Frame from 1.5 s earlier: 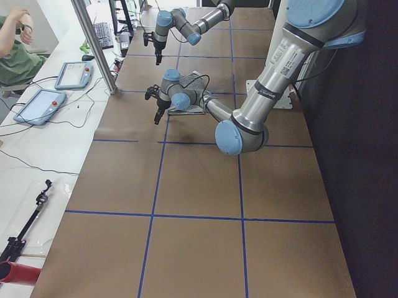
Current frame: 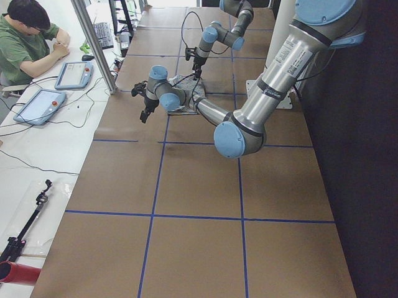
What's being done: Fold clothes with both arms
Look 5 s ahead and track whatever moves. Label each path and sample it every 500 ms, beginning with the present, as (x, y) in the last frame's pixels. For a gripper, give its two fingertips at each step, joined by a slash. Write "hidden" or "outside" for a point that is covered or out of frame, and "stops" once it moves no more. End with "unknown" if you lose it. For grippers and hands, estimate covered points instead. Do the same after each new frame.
robot's left gripper: (144, 123)/(152, 113) (144, 122)/(152, 112) (144, 122)/(152, 112) (144, 119)/(153, 109) (144, 121)/(154, 111) (125, 148)/(140, 137) (145, 194)/(157, 177) (176, 210)/(182, 189) (172, 208)/(178, 187) (166, 208)/(173, 187) (168, 208)/(174, 187)
robot's right gripper: (195, 81)/(194, 71) (199, 85)/(198, 75) (195, 87)/(194, 78) (193, 74)/(192, 65) (180, 46)/(178, 39) (179, 15)/(176, 9) (192, 8)/(190, 2) (196, 8)/(195, 3) (197, 8)/(196, 3) (200, 9)/(199, 4) (202, 9)/(201, 4)

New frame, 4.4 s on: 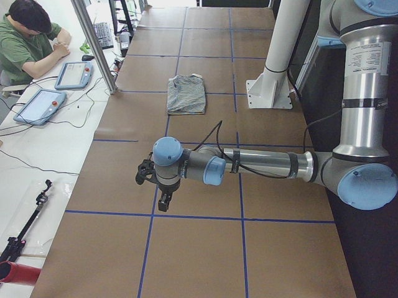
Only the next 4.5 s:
robot's right gripper: (199, 8)/(198, 3) (202, 9)/(201, 4) (203, 8)/(202, 3) (206, 9)/(205, 3) stops

